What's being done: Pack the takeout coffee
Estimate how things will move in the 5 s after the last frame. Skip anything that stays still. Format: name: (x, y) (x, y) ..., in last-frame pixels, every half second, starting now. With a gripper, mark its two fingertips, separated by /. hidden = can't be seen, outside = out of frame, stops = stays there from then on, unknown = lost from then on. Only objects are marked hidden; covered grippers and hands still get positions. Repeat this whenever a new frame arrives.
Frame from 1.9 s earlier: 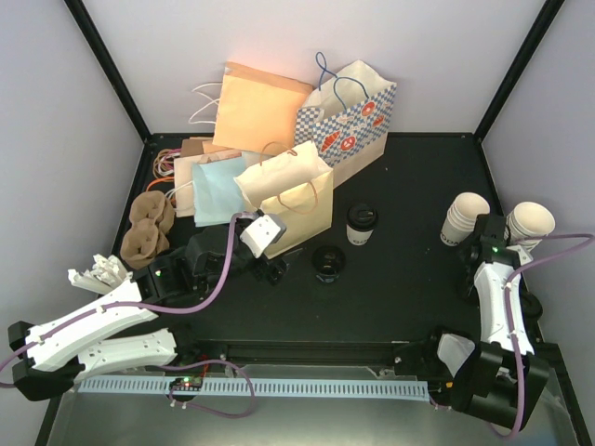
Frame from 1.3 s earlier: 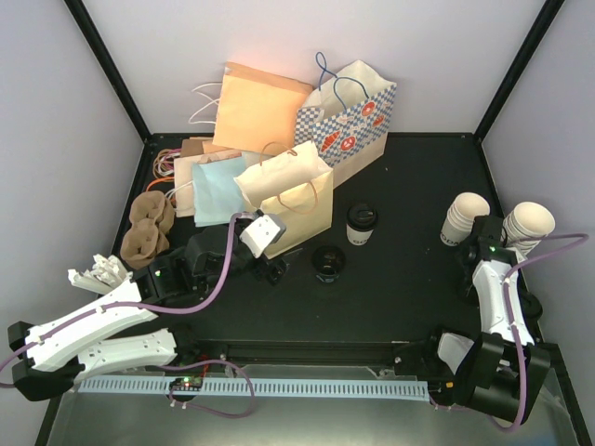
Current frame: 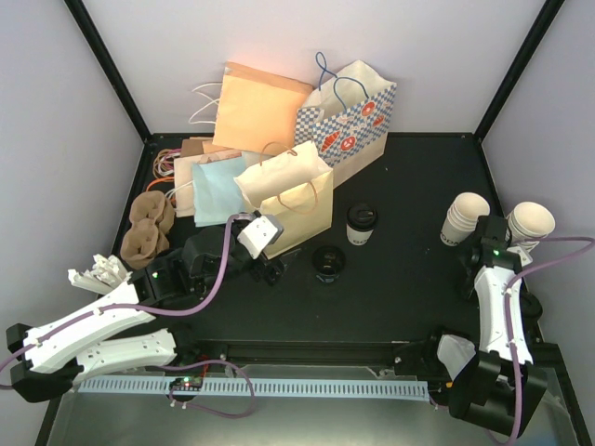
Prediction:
black cup lid: hidden hidden hidden hidden (457, 264) (416, 261) (366, 259) (327, 257) hidden hidden hidden
robot's left gripper: (270, 219)/(299, 251) (270, 219)/(299, 251) (271, 219)/(300, 251) (271, 219)/(300, 251) (272, 219)/(300, 252) (273, 219)/(301, 251) (280, 227)/(310, 253) (270, 239)/(301, 250) (276, 243)/(304, 251) (282, 247)/(308, 255) (285, 250)/(309, 257)
robot's right gripper: (478, 262)/(495, 288) (478, 262)/(494, 288) (458, 261)/(476, 285) (466, 258)/(484, 282) (462, 237)/(484, 261) (419, 218)/(445, 233) (348, 234)/(375, 231) (326, 253)/(350, 245) (318, 265)/(342, 254) stops

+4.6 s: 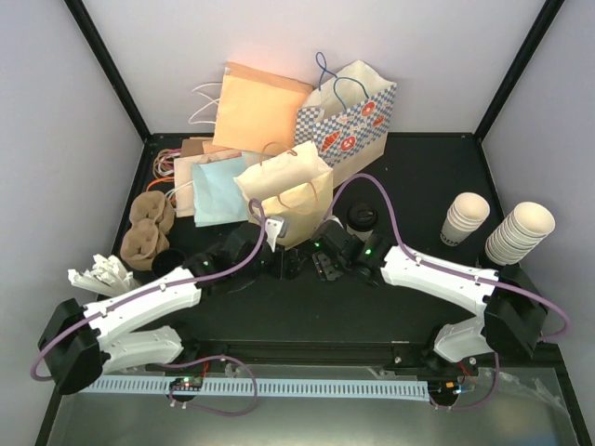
robot's left gripper: (283, 249)/(309, 256) (286, 251)/(310, 258) (295, 253)/(312, 258) (293, 250)/(309, 255) (291, 247)/(306, 251) (292, 249)/(304, 253) (296, 254)/(306, 257) (299, 258)/(306, 259) (304, 262)/(310, 263) stops
robot's right gripper: (318, 261)/(343, 250) (318, 262)/(342, 251) (319, 262)/(345, 251) (316, 263)/(344, 251) (314, 262)/(344, 249) (313, 256)/(343, 244) (346, 251)/(368, 247) (347, 255)/(357, 255) (344, 257)/(350, 257) stops

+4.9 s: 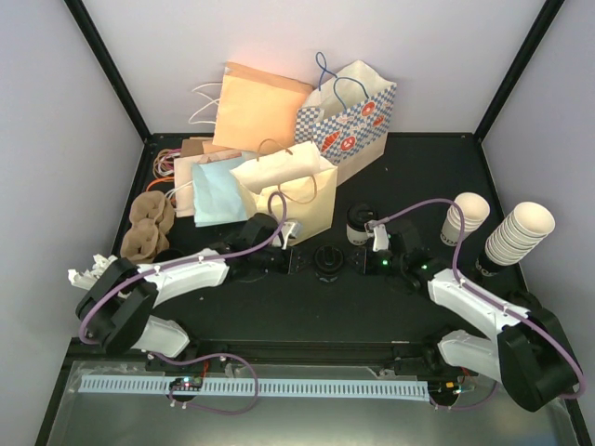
robot's left gripper: (309, 262)/(312, 263) (311, 259)/(314, 259) (313, 252)/(316, 253) (312, 252)/(316, 253) (310, 252)/(316, 253) (322, 249)/(340, 262) (320, 251)/(344, 273) (318, 254)/(341, 275) (318, 254)/(340, 273) (323, 251)/(345, 270) (323, 251)/(344, 269)
robot's right gripper: (343, 259)/(348, 259) (343, 262)/(347, 262) (344, 270)/(349, 270) (347, 263)/(353, 263) (346, 253)/(353, 253) (354, 247)/(361, 247) stops

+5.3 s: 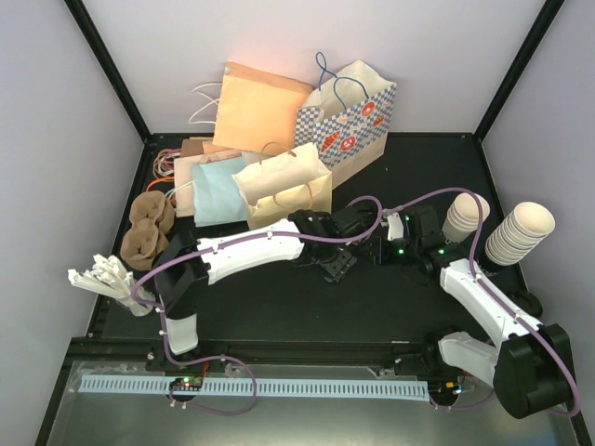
robot's right gripper: (357, 249)/(363, 249) (355, 250)/(361, 250) (354, 256)/(361, 256) (353, 267)/(359, 268) (353, 266)/(356, 267) (352, 268)/(354, 269) (356, 266)/(359, 268) (356, 258)/(361, 260) (352, 255)/(356, 256) stops

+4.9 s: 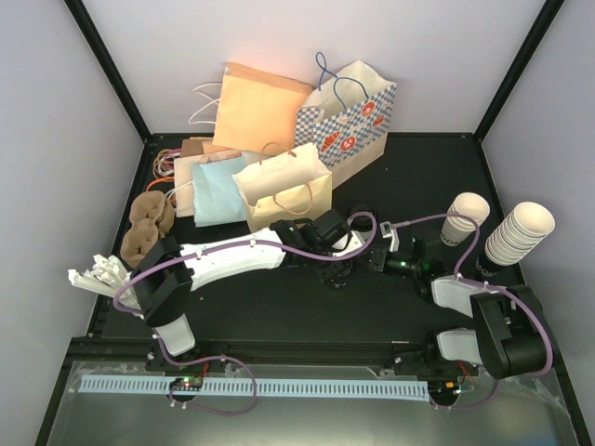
black paper cup: (335, 269) (335, 269) (335, 269) (335, 269) (336, 271) (336, 279) (339, 283) (327, 291) (325, 297) (325, 295) (320, 292)
black cup lid: (337, 265) (337, 265) (337, 265) (337, 265) (338, 266) (336, 274) (336, 276) (320, 289) (315, 297) (319, 293) (317, 292)
robot's left gripper: (332, 255)/(345, 277) (332, 255)/(345, 278) (331, 255)/(344, 278) (331, 256)/(343, 279) (332, 256)/(345, 279) (331, 260)/(344, 283) (331, 262)/(340, 287) (317, 268)/(312, 302) (312, 282)/(303, 311) (324, 278)/(311, 308) (321, 282)/(309, 308)
robot's right gripper: (351, 257)/(354, 258) (351, 257)/(353, 258) (350, 258)/(351, 259) (349, 258)/(350, 259) (354, 261)/(360, 263) (362, 253)/(369, 254) (373, 240)/(382, 241) (370, 239)/(379, 240) (366, 241)/(374, 240) (349, 263)/(354, 263) (343, 277)/(347, 278)

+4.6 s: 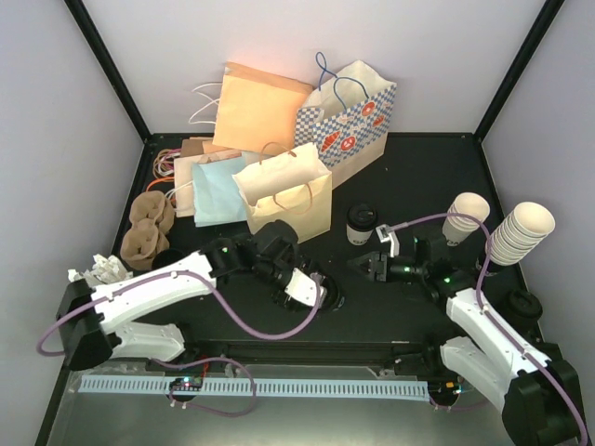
black paper cup: (324, 295) (320, 292) (319, 292) (319, 292) (319, 292) (319, 292) (319, 292) (321, 289) (327, 281) stops
black cup lid: (320, 293) (317, 292) (316, 292) (316, 292) (316, 292) (316, 292) (316, 292) (320, 287) (326, 275) stops
robot's left gripper: (325, 278)/(312, 307) (320, 282)/(308, 308) (321, 278)/(311, 304) (320, 278)/(310, 304) (318, 278)/(308, 305) (318, 278)/(308, 305) (321, 279)/(312, 305) (321, 278)/(316, 305) (328, 257)/(335, 282) stops
robot's right gripper: (347, 264)/(353, 264) (341, 280)/(345, 280) (332, 295)/(336, 296) (331, 287)/(334, 288) (329, 289)/(331, 289) (329, 290)/(331, 290) (332, 287)/(336, 287) (341, 274)/(346, 273) (346, 272)/(352, 272) (349, 278)/(354, 279) (348, 272)/(353, 274)

